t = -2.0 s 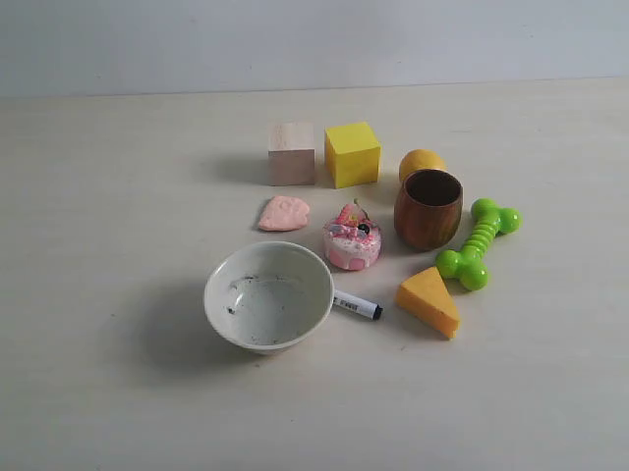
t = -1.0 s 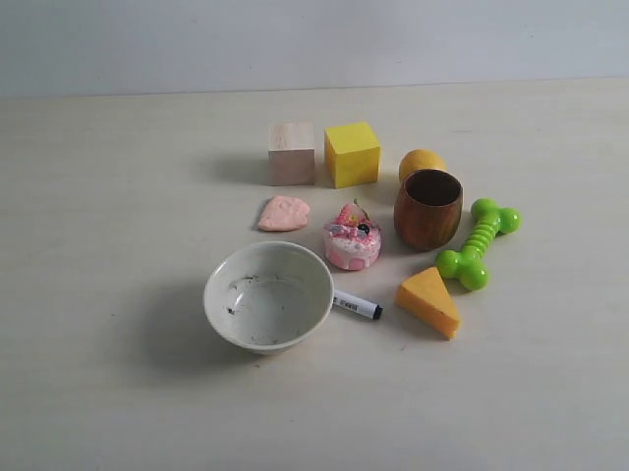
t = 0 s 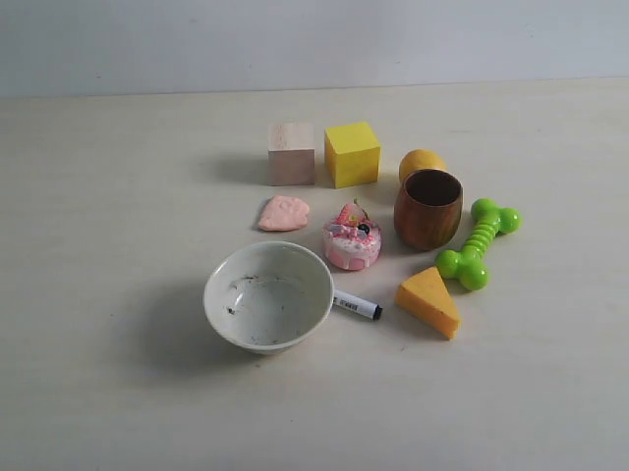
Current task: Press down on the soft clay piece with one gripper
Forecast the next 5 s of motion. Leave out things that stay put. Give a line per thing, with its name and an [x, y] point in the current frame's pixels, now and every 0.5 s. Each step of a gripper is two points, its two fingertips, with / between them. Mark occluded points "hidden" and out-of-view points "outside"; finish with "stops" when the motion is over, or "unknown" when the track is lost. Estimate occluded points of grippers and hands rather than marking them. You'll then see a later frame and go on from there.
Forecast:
black robot gripper: outside outside outside [224, 146]/[228, 141] [246, 162]/[250, 158] [267, 178]/[272, 175] [279, 188]/[284, 186] [280, 194]/[285, 192] [284, 206]/[289, 204] [286, 209]/[291, 207] [283, 219]/[288, 217]

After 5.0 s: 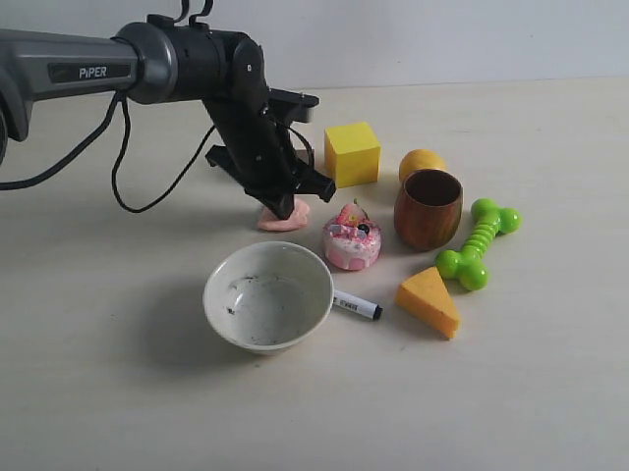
pink clay piece: [284, 214] [285, 213] [286, 213] [286, 213] [286, 213] [286, 213] [284, 214] [276, 218] [267, 220] [268, 213] [274, 211]
black robot gripper: [283, 219]/[288, 217] [285, 219]/[290, 217] [286, 219]/[291, 217] [286, 219]/[291, 217] [286, 219]/[291, 217] [286, 219]/[291, 217] [283, 220]/[288, 218] [276, 224]/[281, 222] [267, 227]/[272, 225] [268, 221]/[273, 219] [272, 219]/[277, 217]

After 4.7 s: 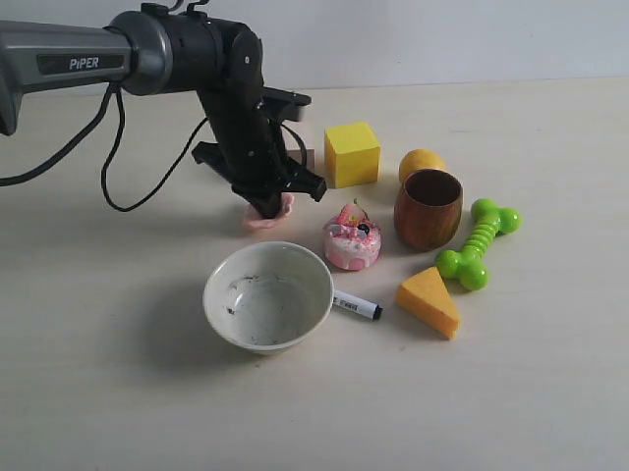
pink clay piece: [268, 211] [277, 211] [286, 211] [286, 210] [281, 210] [274, 211] stops
black robot gripper: [268, 219]/[273, 217] [275, 219]/[280, 217] [282, 219]/[287, 217] [283, 218]/[288, 216] [277, 216]/[293, 218] [272, 215]/[297, 221] [283, 211]/[288, 209] [277, 182]/[282, 180] outside outside outside

